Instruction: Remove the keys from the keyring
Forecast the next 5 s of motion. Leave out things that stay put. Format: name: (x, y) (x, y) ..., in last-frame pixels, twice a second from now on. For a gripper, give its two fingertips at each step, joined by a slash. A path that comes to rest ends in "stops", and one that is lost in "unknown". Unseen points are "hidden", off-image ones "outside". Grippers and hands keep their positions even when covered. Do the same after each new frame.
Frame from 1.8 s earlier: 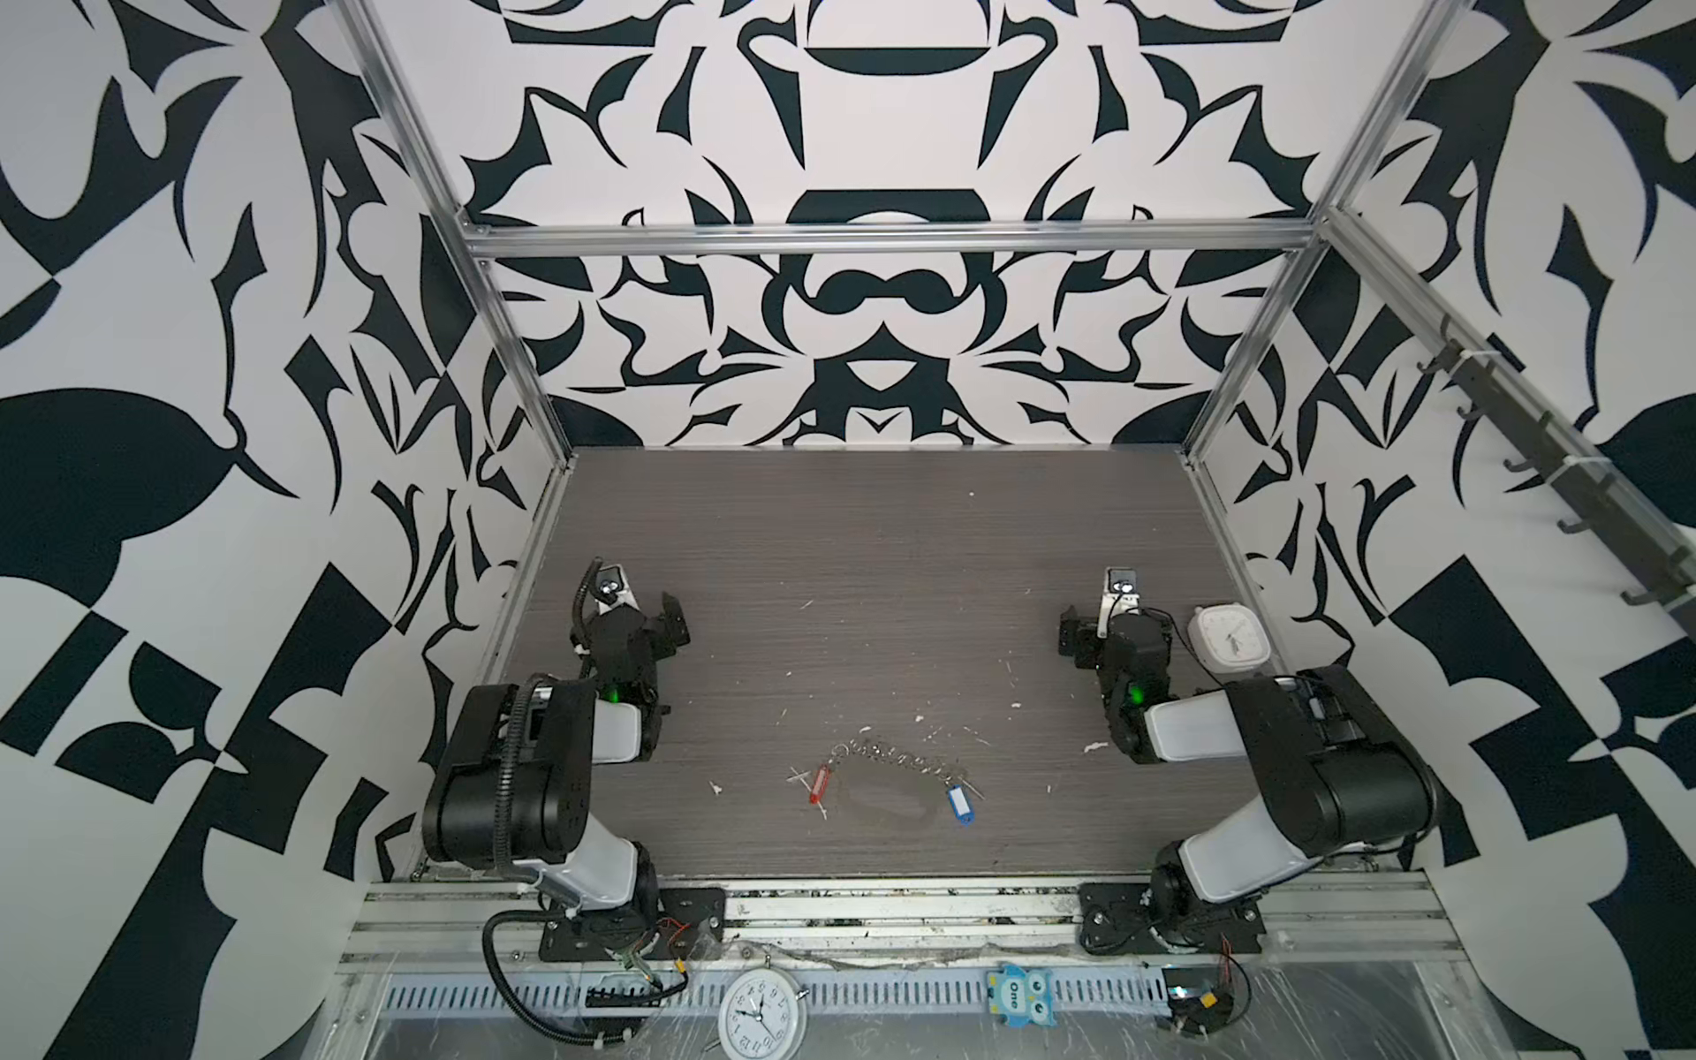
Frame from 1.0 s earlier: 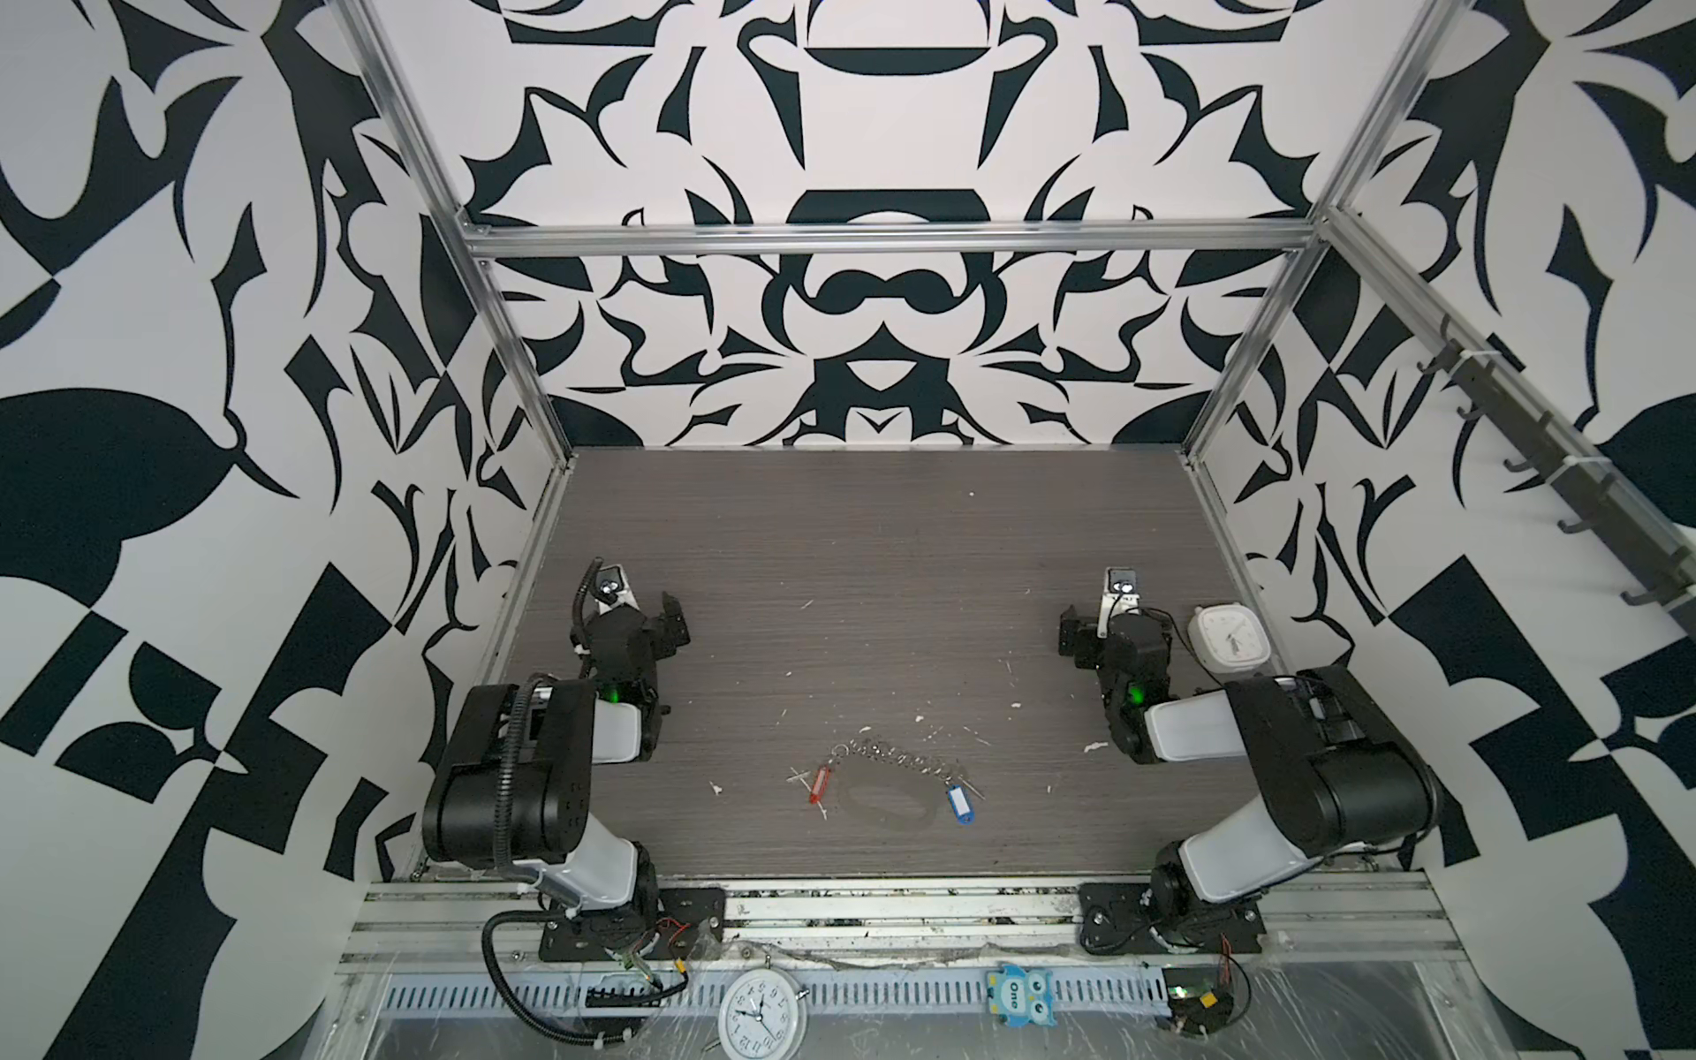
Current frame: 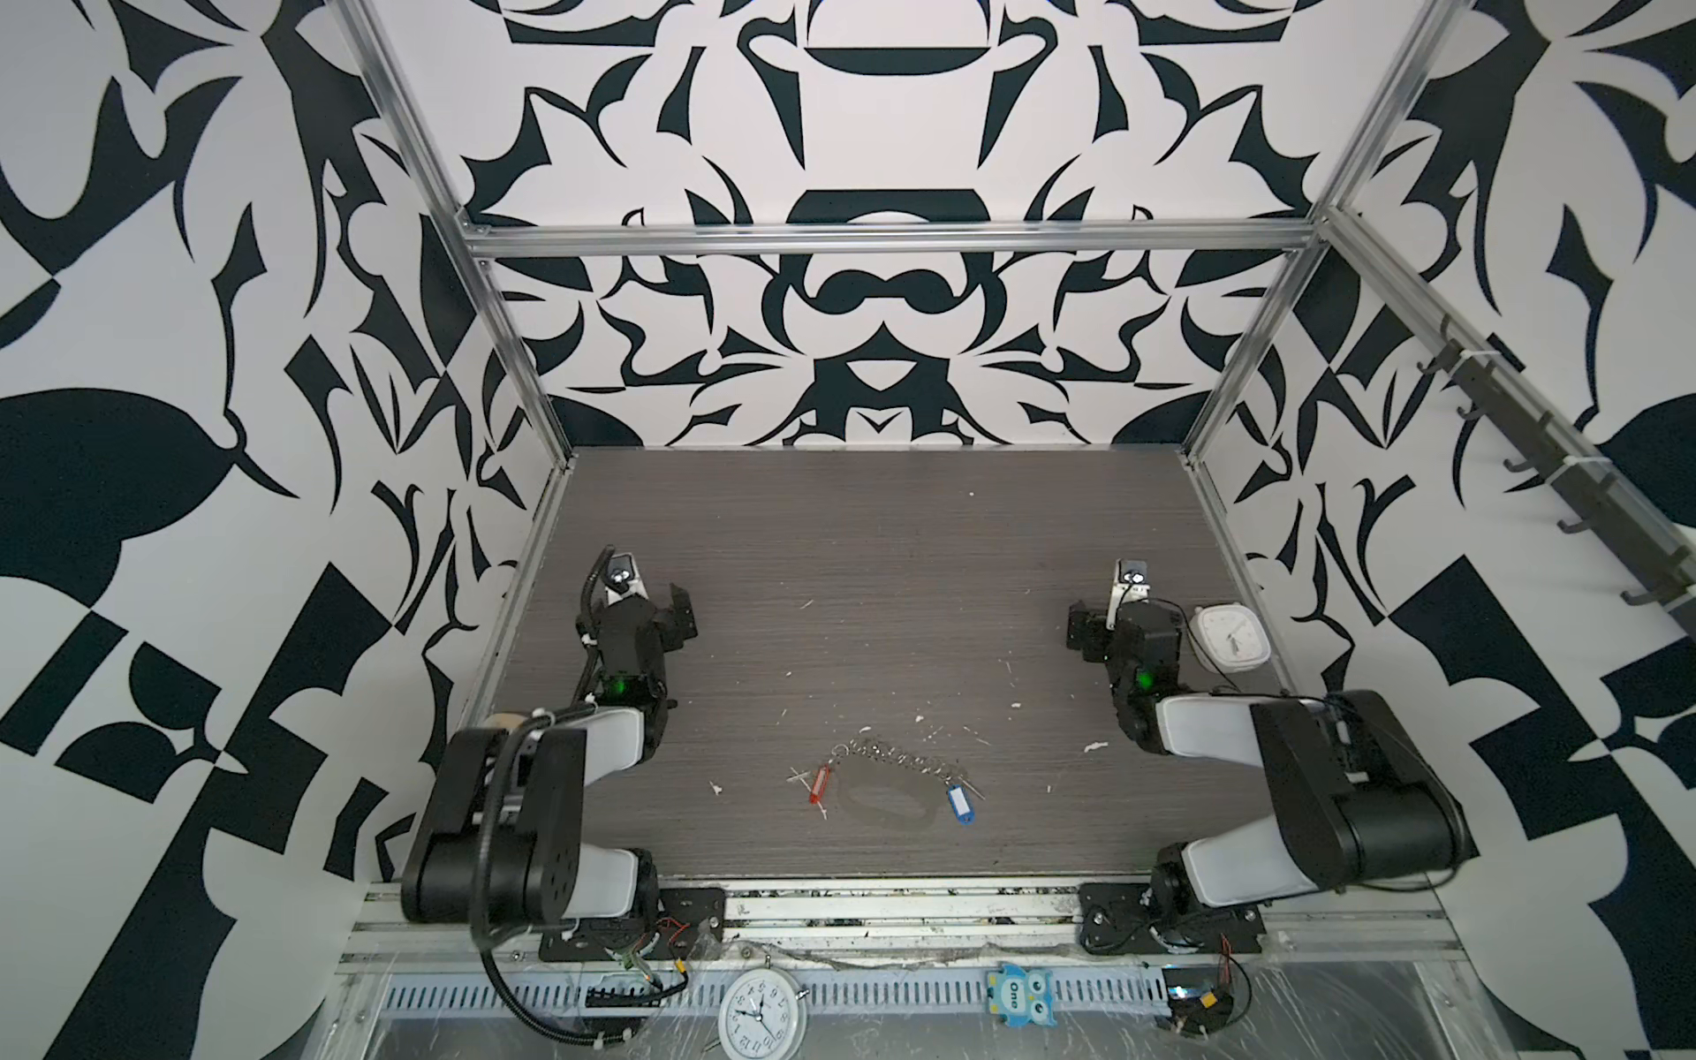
metal keyring with red and blue tagged keys: (888, 782) (888, 782) (888, 782) (888, 782) (888, 782) (888, 782) (888, 782) (886, 780) (878, 759) (871, 723) (869, 694)
robot's left gripper: (602, 602)/(669, 586) (557, 599)/(599, 543) (596, 616)/(616, 560) (693, 615)/(721, 578) (702, 630)/(729, 600) (704, 633)/(731, 603) (704, 633)/(731, 603) (705, 634)/(732, 605) (715, 629)/(742, 598) (755, 592)/(772, 576) (851, 610)/(859, 612)
robot's right gripper: (1082, 605)/(1149, 610) (1129, 544)/(1193, 583) (1088, 605)/(1121, 629) (976, 695)/(996, 706) (948, 747)/(965, 756) (946, 756)/(960, 763) (946, 766)/(958, 772) (945, 770)/(945, 770) (929, 725)/(930, 725) (892, 659)/(892, 659) (895, 638)/(895, 638)

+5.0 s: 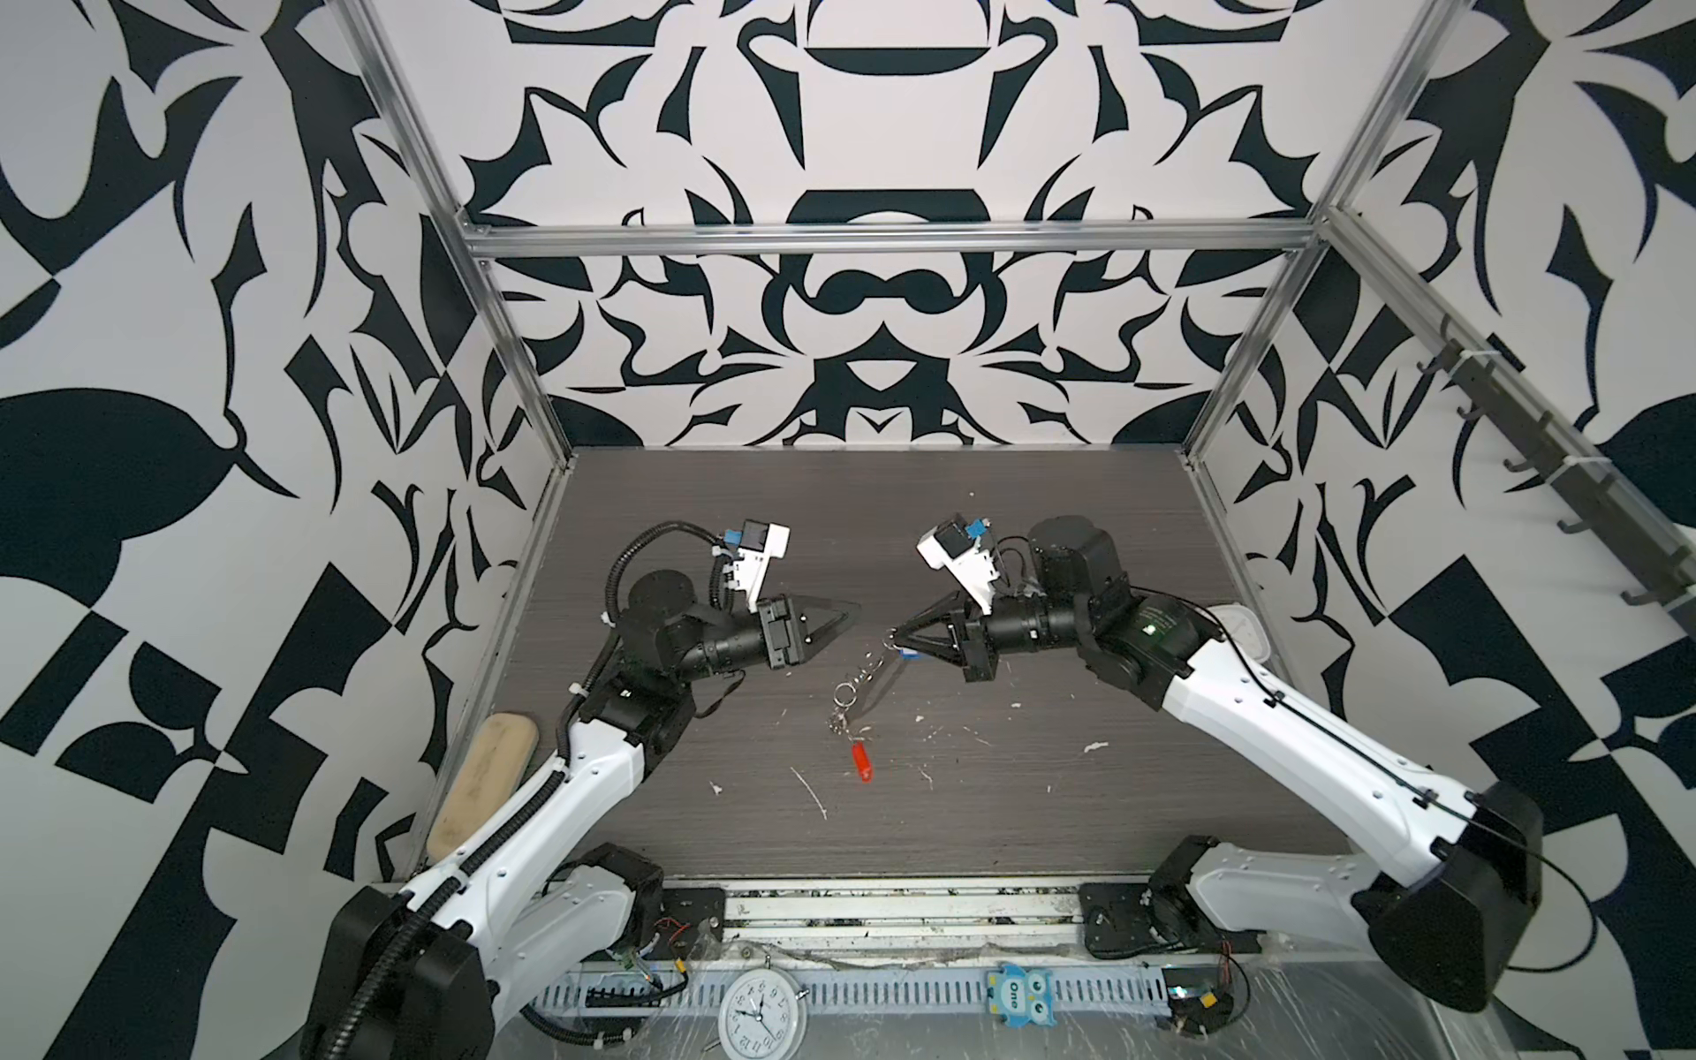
robot's left gripper: (851, 610)/(859, 612) (878, 626)/(882, 631) (877, 631)/(885, 639) (883, 638)/(889, 643) (884, 632)/(889, 637) (886, 632)/(887, 633) (881, 621)/(881, 622) (892, 621)/(892, 621) (888, 630)/(888, 630) stops
robot's right gripper: (895, 639)/(895, 638) (893, 637)/(893, 636) (894, 634)/(894, 634) (893, 632)/(893, 632) (892, 629)/(892, 629) (892, 630)/(892, 630) (908, 622)/(912, 611) (941, 616)/(956, 596) (911, 636)/(914, 622) (908, 644)/(914, 623) (898, 647)/(908, 624)

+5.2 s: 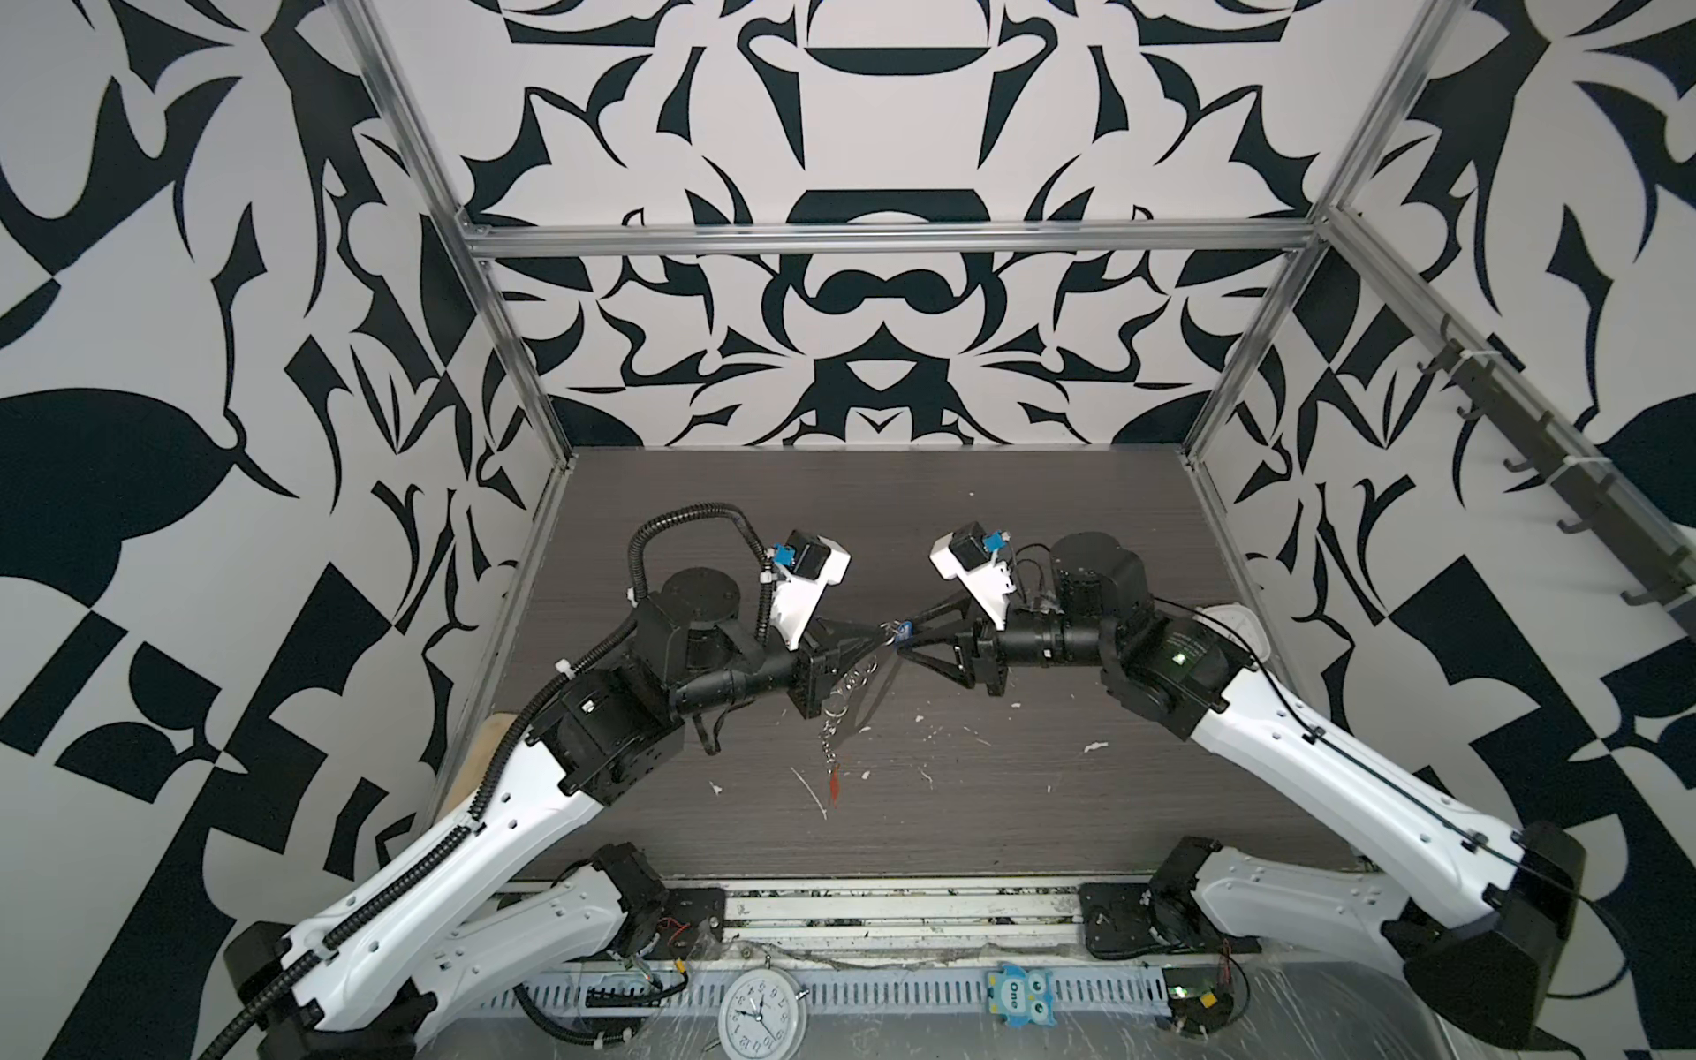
metal keyring with red and blue tagged keys: (861, 697) (859, 700) (872, 692) (883, 687) (888, 684) stops
robot's left gripper: (883, 634)/(883, 634) (884, 639)/(884, 639) (878, 635)/(879, 636) (856, 628)/(878, 649) (863, 630)/(883, 649) (875, 643)/(892, 662) (899, 655)/(905, 663) (898, 656)/(898, 656) (892, 650)/(893, 650) (880, 642)/(885, 648) (890, 644)/(899, 654)

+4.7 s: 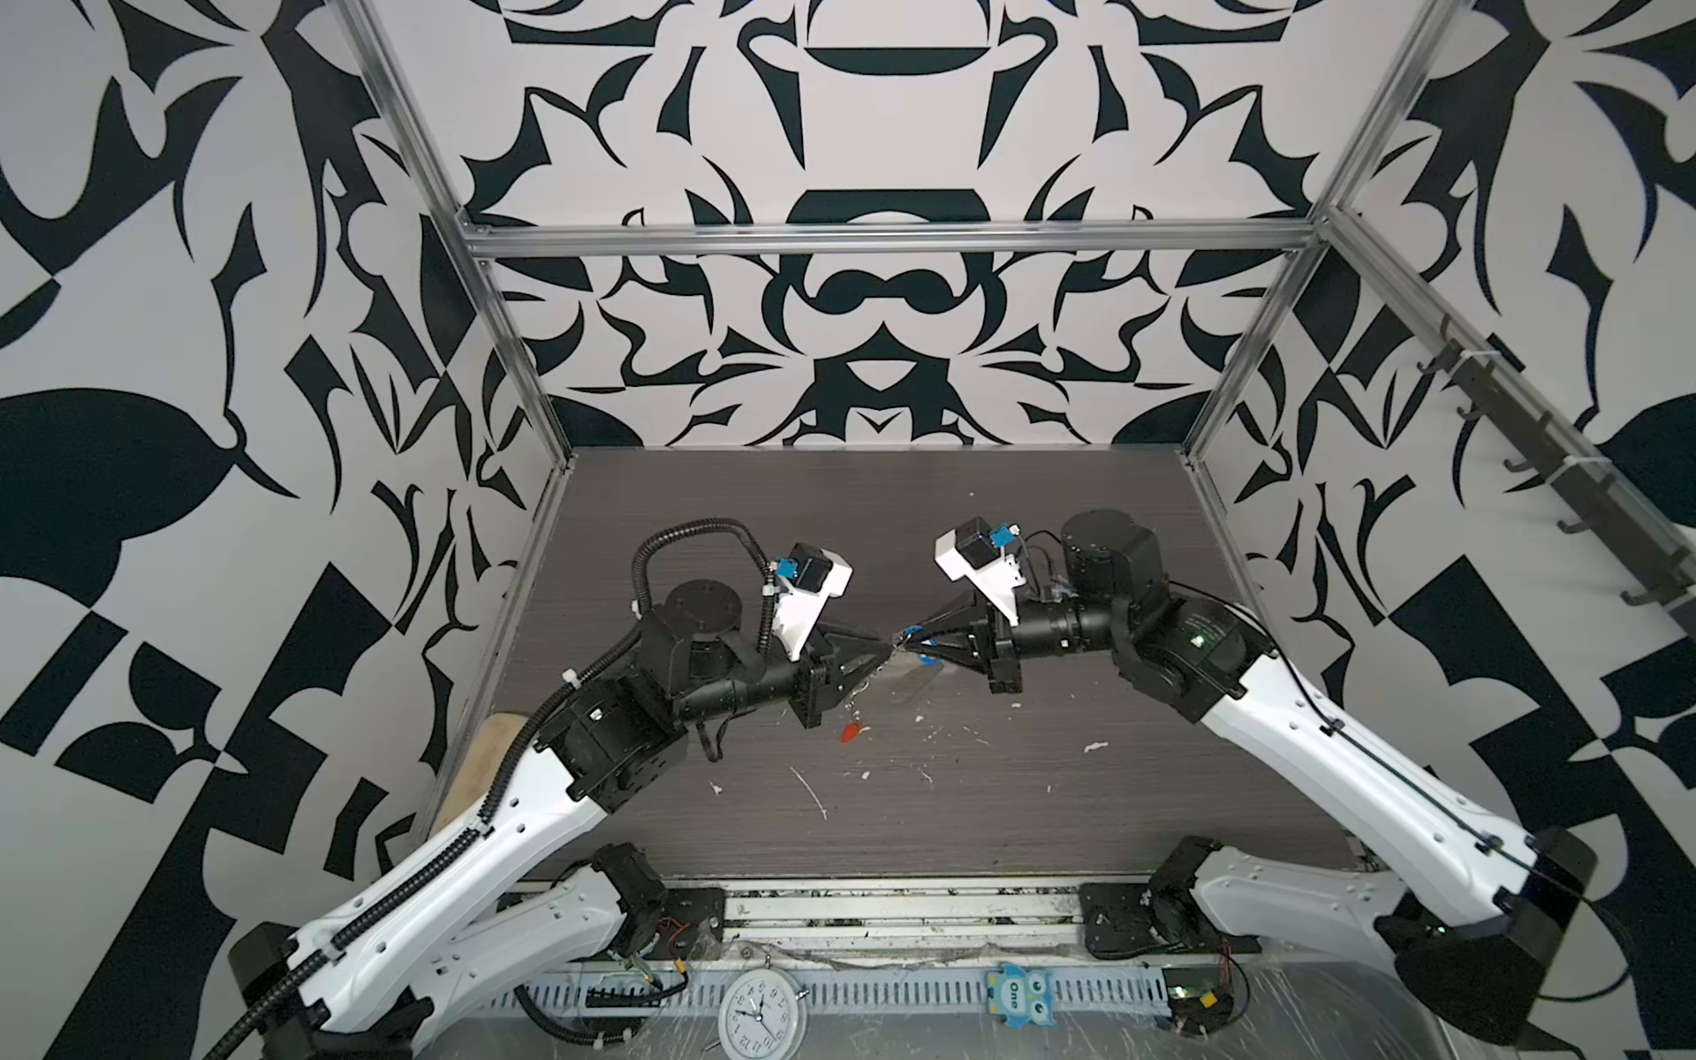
metal keyring with red and blue tagged keys: (890, 681) (899, 677) (907, 676) (914, 676) (919, 678) (923, 682) (922, 700) (920, 692) (908, 677) stops
robot's left gripper: (880, 640)/(890, 651) (896, 645)/(900, 650) (896, 647)/(897, 647) (888, 645)/(888, 645) (884, 645)/(901, 665) (899, 654)/(921, 679) (908, 656)/(914, 663) (905, 645)/(907, 647) stops
robot's right gripper: (905, 642)/(905, 641) (905, 645)/(905, 644) (908, 642)/(908, 641) (913, 647)/(913, 646) (917, 660)/(917, 659) (915, 659)/(915, 658) (914, 646)/(914, 645) (934, 648)/(935, 645) (966, 661)/(975, 641) (924, 650)/(930, 630) (914, 639)/(915, 628)

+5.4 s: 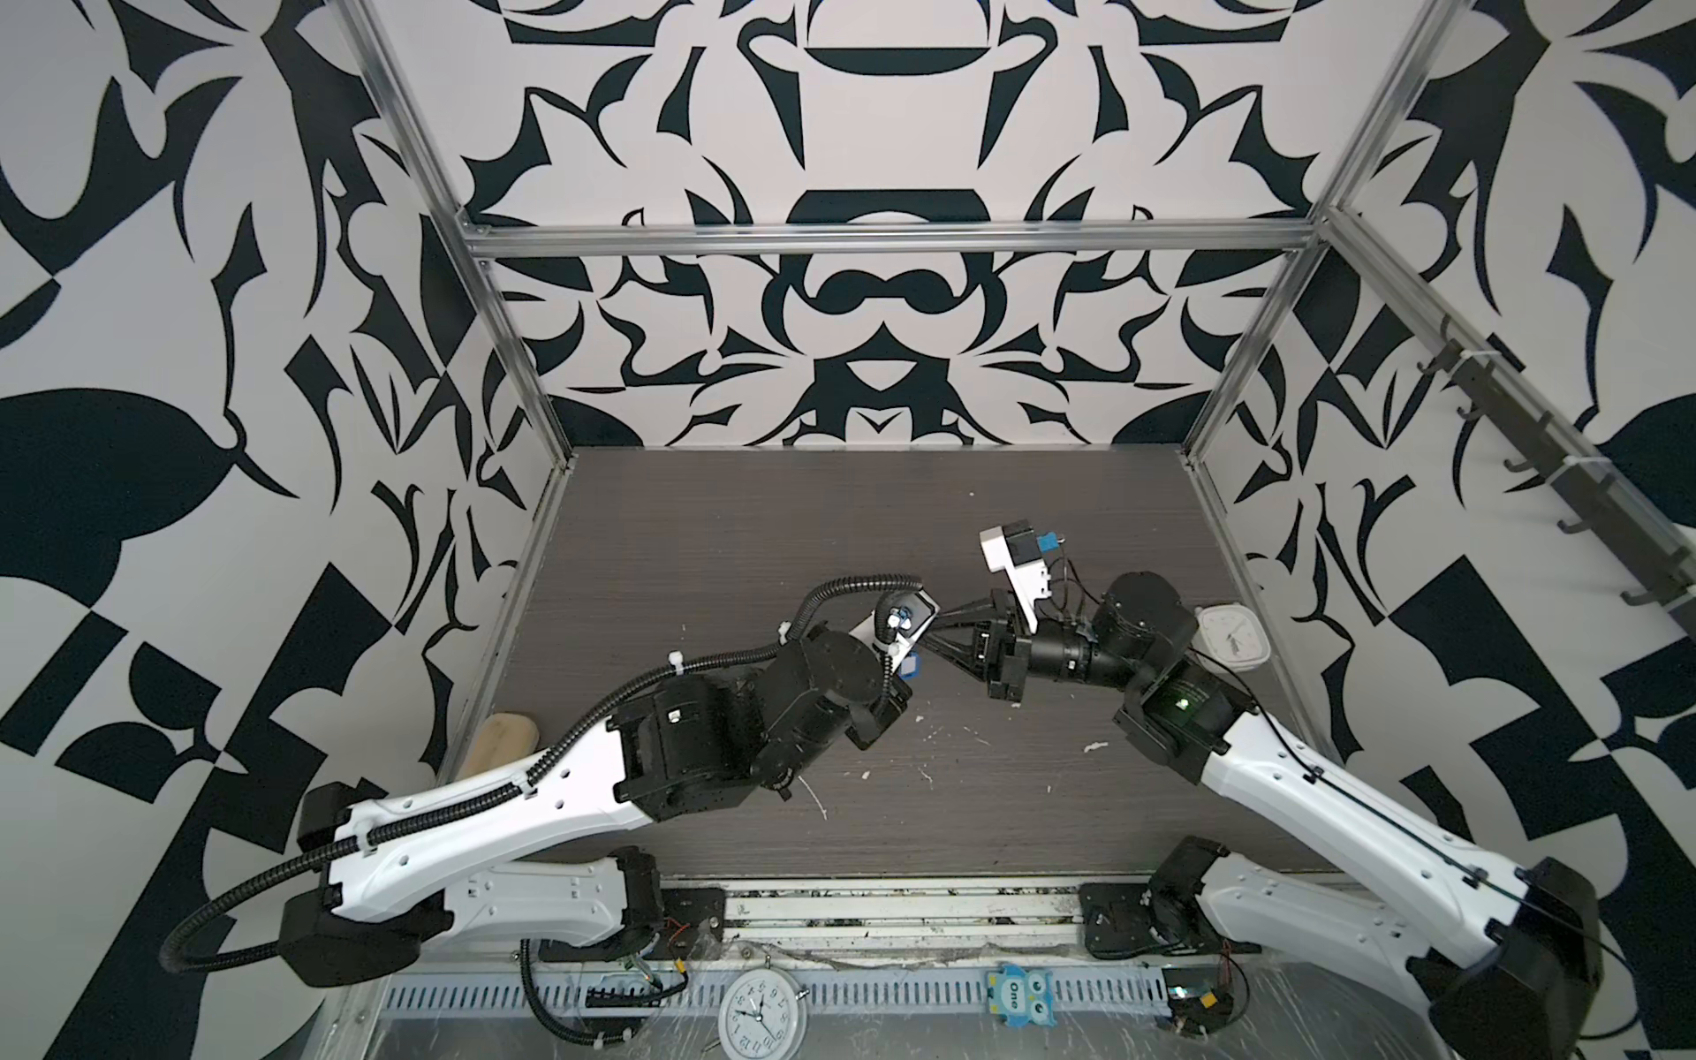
robot's left gripper: (897, 640)/(899, 643) (860, 646)/(888, 675) (882, 638)/(897, 662) (904, 651)/(911, 663) (913, 653)/(916, 658) (914, 651)/(916, 654) (903, 633)/(903, 633) (889, 618)/(889, 618) stops
robot's right gripper: (911, 631)/(911, 630) (934, 632)/(934, 632) (917, 643)/(917, 643) (919, 641)/(919, 641) (920, 642)/(920, 642) (921, 645)/(921, 645) (934, 636)/(936, 611) (953, 589)/(968, 566) (924, 603)/(925, 581) (908, 619)/(906, 604) (906, 608)/(906, 608)

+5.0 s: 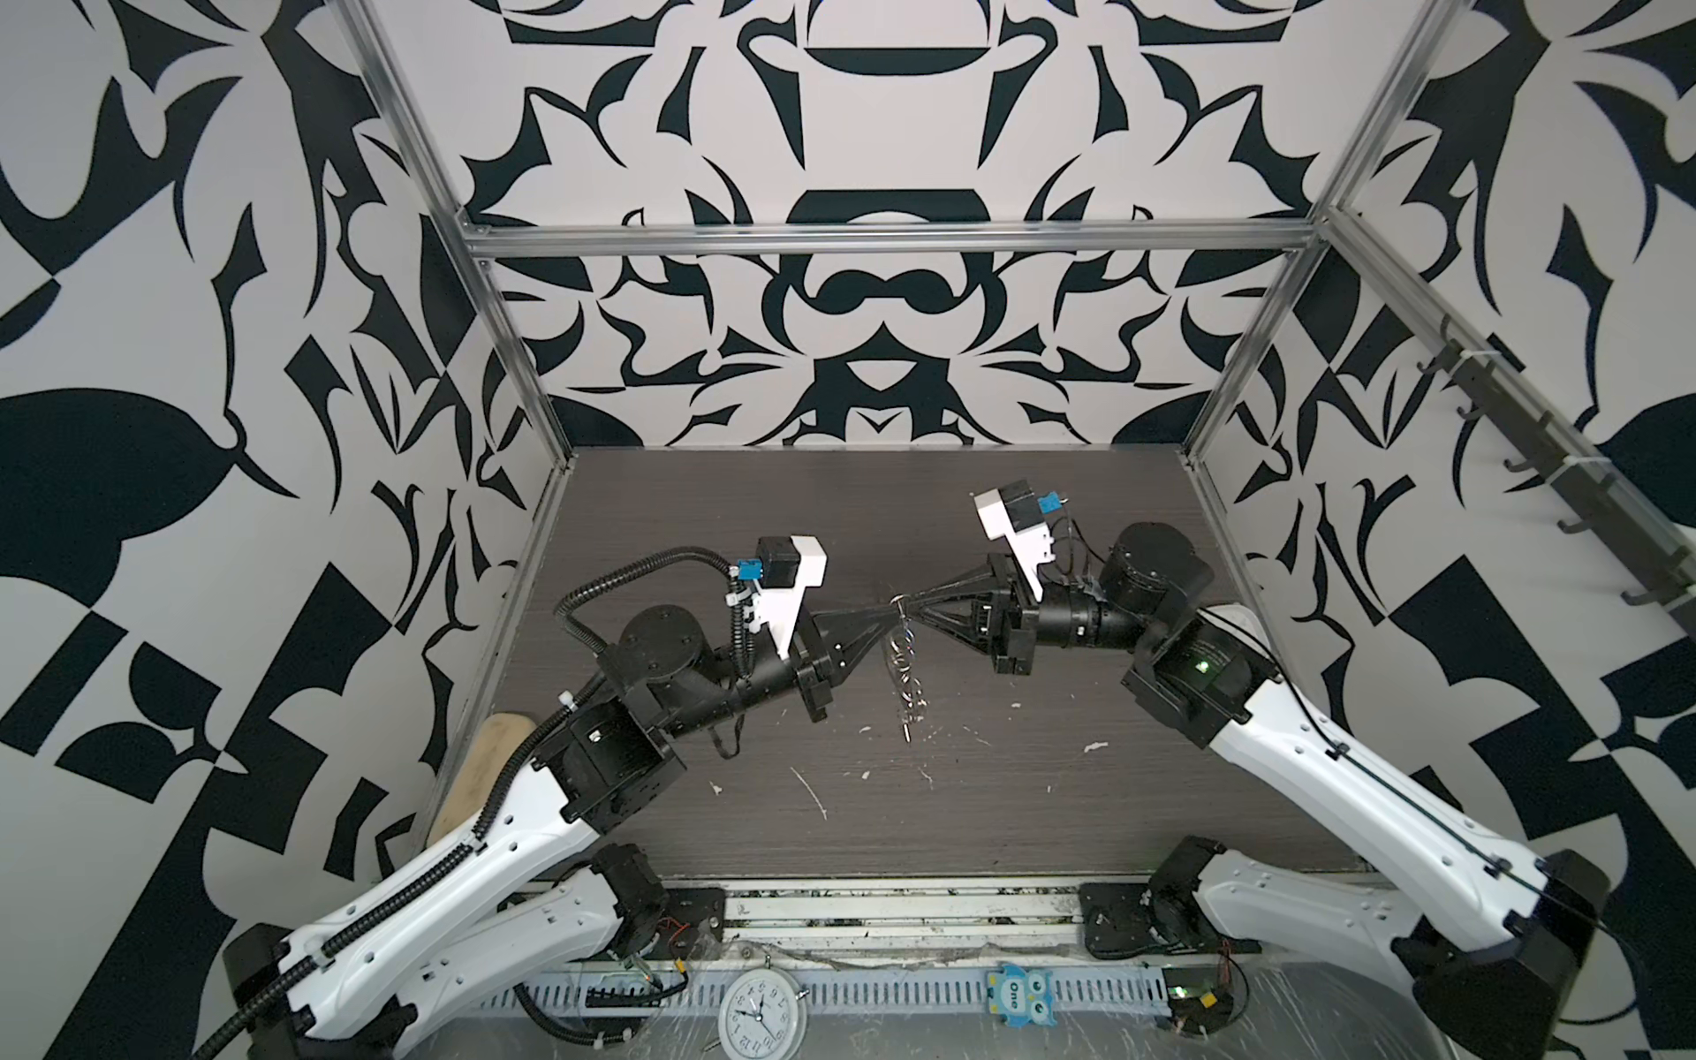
metal keyring with red and blue tagged keys: (904, 670) (917, 673) (920, 697) (922, 704) (922, 711) (912, 699) (899, 673) (901, 663) (895, 662) (891, 667) (905, 696)
robot's left gripper: (897, 613)/(898, 614) (866, 616)/(887, 646) (894, 642)/(909, 667) (909, 651)/(920, 671) (918, 666)/(922, 677) (912, 654)/(912, 654) (889, 621)/(889, 621) (888, 609)/(889, 609) (886, 607)/(886, 607) (880, 606)/(892, 622) (894, 638)/(904, 658)
robot's right gripper: (906, 608)/(906, 608) (930, 624)/(930, 624) (936, 662)/(936, 662) (938, 675)/(938, 675) (932, 674)/(932, 673) (938, 668)/(943, 644) (943, 626)/(954, 601) (908, 598)/(914, 583) (899, 602)/(901, 592) (904, 609)/(904, 609) (919, 643)/(919, 643)

